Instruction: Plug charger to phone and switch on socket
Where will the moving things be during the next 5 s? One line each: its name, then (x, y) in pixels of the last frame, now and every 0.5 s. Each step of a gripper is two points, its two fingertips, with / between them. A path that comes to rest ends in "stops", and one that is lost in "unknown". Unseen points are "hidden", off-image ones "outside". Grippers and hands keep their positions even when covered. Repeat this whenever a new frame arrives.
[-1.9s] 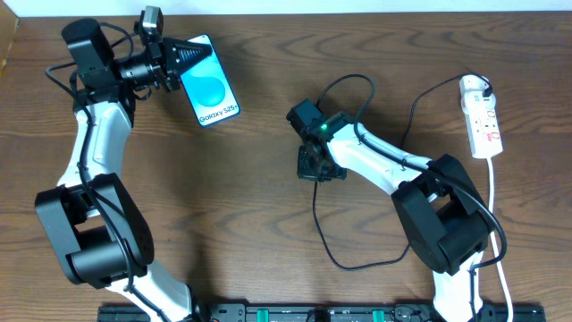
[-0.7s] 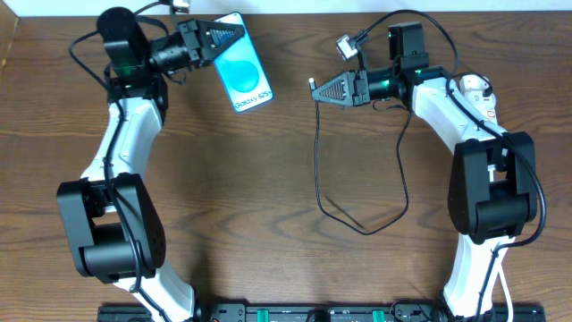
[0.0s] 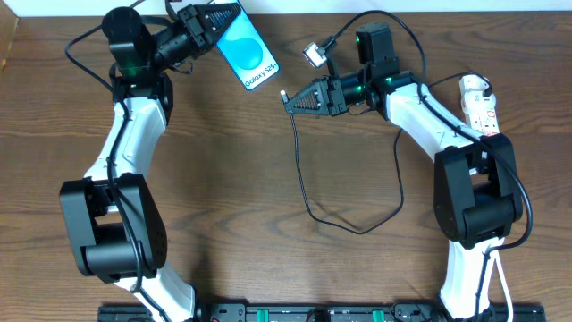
Galaxy phone with blue screen: (244, 42) (245, 45) (248, 47) (247, 49) stops
robot's left gripper: (237, 8)/(237, 7) (240, 10)/(241, 10) (243, 13)/(243, 12) (244, 16)/(245, 15) (245, 18)/(245, 18) (241, 18)/(242, 18) (243, 20)/(243, 20) (248, 21)/(248, 20) stops
robot's right gripper: (287, 107)/(287, 107) (285, 104)/(285, 104) (275, 110)/(275, 110) (272, 110)/(272, 110) stops

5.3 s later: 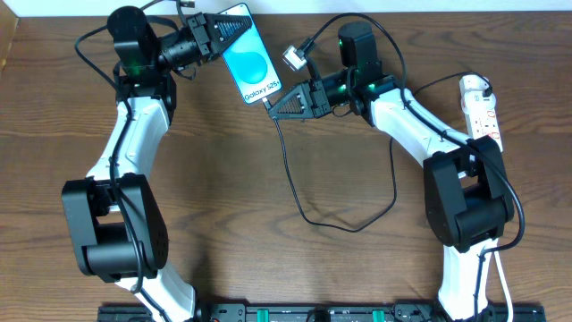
Galaxy phone with blue screen: (248, 54) (248, 54) (249, 53) (254, 51) (259, 43) (230, 34) (213, 36) (214, 43) (215, 47) stops
black charger cable: (393, 168) (393, 168) (393, 168) (393, 168) (392, 166) (391, 163) (394, 168) (417, 178) (429, 183) stops
robot's left gripper: (251, 22)/(251, 22) (251, 22)/(251, 22) (251, 21)/(251, 21) (261, 18)/(261, 17) (260, 9)/(260, 9) (222, 0)/outside (204, 4)/(204, 3) (211, 11)/(211, 10) (213, 13)/(213, 13) stops
robot's right gripper: (270, 112)/(270, 112) (270, 112)/(270, 112) (275, 107)/(275, 107) (275, 106)/(275, 106) (273, 101)/(273, 101) (275, 93)/(275, 93) (329, 106)/(329, 106) (375, 151)/(375, 151) (361, 161)/(361, 161) (362, 161)/(362, 161) (358, 158)/(367, 160)

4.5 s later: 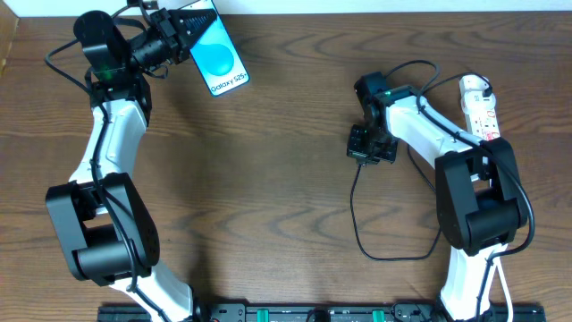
Galaxy phone with blue screen: (215, 47) (215, 47) (215, 47) (215, 47) (215, 47) (215, 47) (224, 47) (240, 47) (261, 53) stops
black charger cable: (429, 182) (429, 182) (429, 182) (429, 182) (417, 178) (402, 171) (396, 169) stops
robot's left gripper: (214, 15)/(214, 14) (214, 15)/(214, 14) (214, 15)/(214, 14) (214, 15)/(214, 14) (214, 15)/(214, 14) (214, 15)/(214, 14) (218, 15)/(218, 14) (244, 15)/(244, 14) (266, 20)/(266, 19) stops
robot's right gripper: (362, 161)/(362, 161) (359, 158)/(367, 160) (362, 159)/(368, 160) (367, 160)/(367, 160) (306, 153)/(306, 153) (282, 113)/(282, 113) stops

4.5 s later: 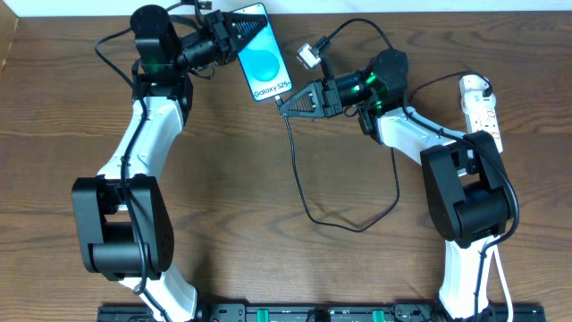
Galaxy phone with blue screen: (261, 53) (261, 53) (261, 53) (261, 53) (262, 53) (262, 53) (262, 53) (262, 54) (265, 56) (264, 60) (242, 55)
black charger cable: (395, 169) (395, 169) (395, 169) (395, 169) (395, 169) (395, 169) (395, 169) (395, 169) (395, 169) (393, 168) (386, 161)
robot's left gripper: (264, 20)/(265, 20) (263, 21)/(263, 20) (263, 21)/(263, 20) (263, 21)/(263, 20) (265, 21)/(266, 21) (266, 22)/(266, 21) (265, 22)/(266, 21) (268, 22)/(268, 22) (269, 23)/(270, 22) (271, 27)/(271, 27) (246, 23)/(246, 23)
robot's right gripper: (281, 111)/(281, 111) (281, 111)/(281, 111) (281, 111)/(281, 111) (281, 111)/(281, 111) (281, 111)/(281, 111) (281, 111)/(281, 111) (280, 110)/(280, 110) (280, 109)/(280, 109) (280, 109)/(280, 109) (280, 100)/(277, 103) (297, 71)/(299, 89)

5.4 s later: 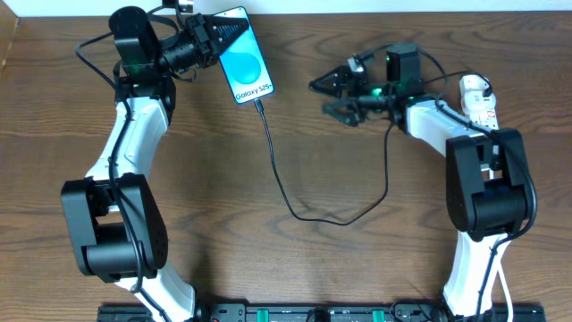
Galaxy phone with blue screen: (243, 55) (264, 79) (284, 102) (310, 130) (321, 142) (324, 150) (321, 156) stops
black charger cable: (386, 161) (391, 167) (395, 174) (406, 186) (412, 190) stops
robot's left gripper: (246, 24)/(246, 23) (252, 27)/(252, 27) (292, 72)/(293, 72) (323, 110)/(324, 109) (330, 122)/(331, 122) (333, 131)/(334, 130) (330, 138)/(331, 137) (326, 138)/(344, 132) (305, 135)/(332, 128) (296, 131)/(324, 124) (232, 110)/(272, 103)
robot's right gripper: (313, 86)/(324, 109) (368, 88)/(397, 110) (405, 78)/(442, 100) (406, 80)/(444, 102) (406, 81)/(444, 103) (406, 86)/(444, 107) stops

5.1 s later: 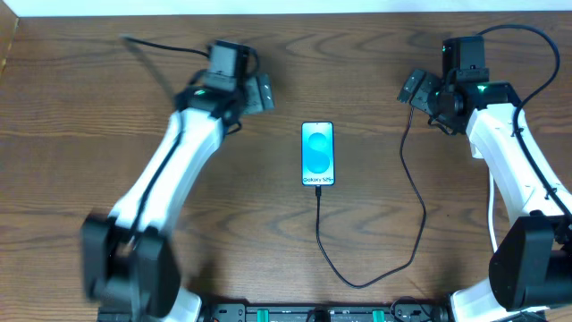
robot's left gripper: (221, 97)/(263, 89) (200, 79)/(248, 69) stops
robot's right gripper: (406, 89)/(444, 111) (406, 90)/(444, 112) (416, 92)/(459, 106) (519, 71)/(570, 83) (487, 94)/(525, 106) (467, 110)/(498, 124) (469, 106)/(502, 118) (474, 94)/(507, 105) (459, 102)/(490, 111) (457, 106)/(489, 116) (467, 119)/(503, 136)

